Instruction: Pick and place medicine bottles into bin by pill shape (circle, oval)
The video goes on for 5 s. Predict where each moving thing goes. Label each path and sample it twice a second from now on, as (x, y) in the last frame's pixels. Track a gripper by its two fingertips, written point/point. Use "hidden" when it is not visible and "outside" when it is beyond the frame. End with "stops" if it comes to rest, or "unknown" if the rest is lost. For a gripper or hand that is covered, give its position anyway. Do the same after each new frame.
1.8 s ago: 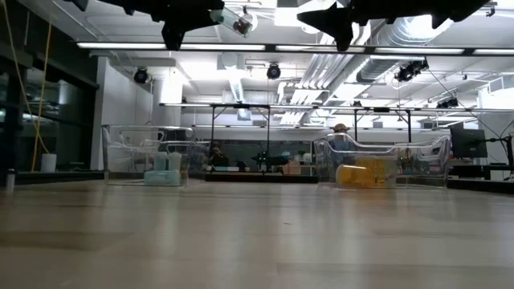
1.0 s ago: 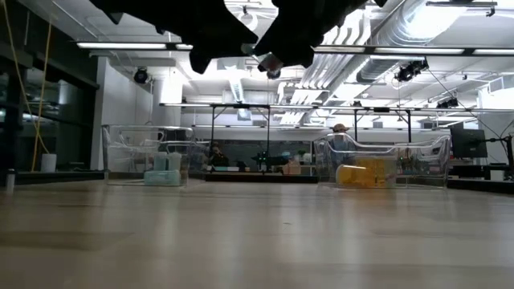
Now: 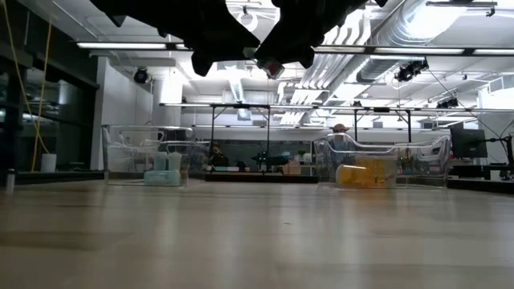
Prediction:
teal medicine bottle: (262, 59) (295, 49) (328, 39) (335, 23) (358, 64) (389, 120) (412, 165) (414, 170) (420, 181) stops
robot's left gripper: (258, 55)/(260, 47) (236, 30)/(238, 13) (195, 6)/outside (191, 10)/outside (191, 11)/outside (190, 14)/outside (191, 17)/outside (191, 20)/outside (191, 20)/outside (191, 17)/outside outside
robot's right gripper: (257, 62)/(259, 68) (294, 72)/(294, 76) (319, 39)/(318, 48) (326, 14)/(324, 25) (333, 58)/(338, 62) (380, 128)/(387, 128) (408, 158)/(415, 156) (402, 160)/(411, 158) (387, 139)/(401, 137) (329, 25)/(336, 39) outside/(325, 9)

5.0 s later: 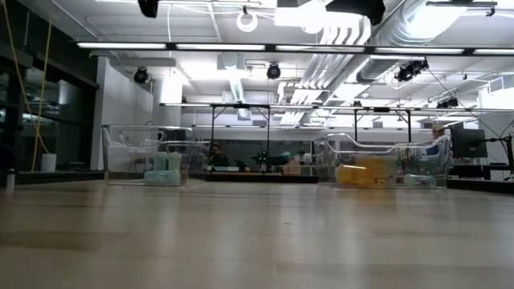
robot's left gripper: outside outside (165, 3)/(165, 3) (135, 34)/(135, 34) (134, 61)/(134, 61) stops
robot's right gripper: outside/(325, 9) outside/(325, 9) outside/(324, 6) outside outside (370, 17)/(370, 17) (412, 39)/(412, 39) (405, 71)/(405, 71) stops

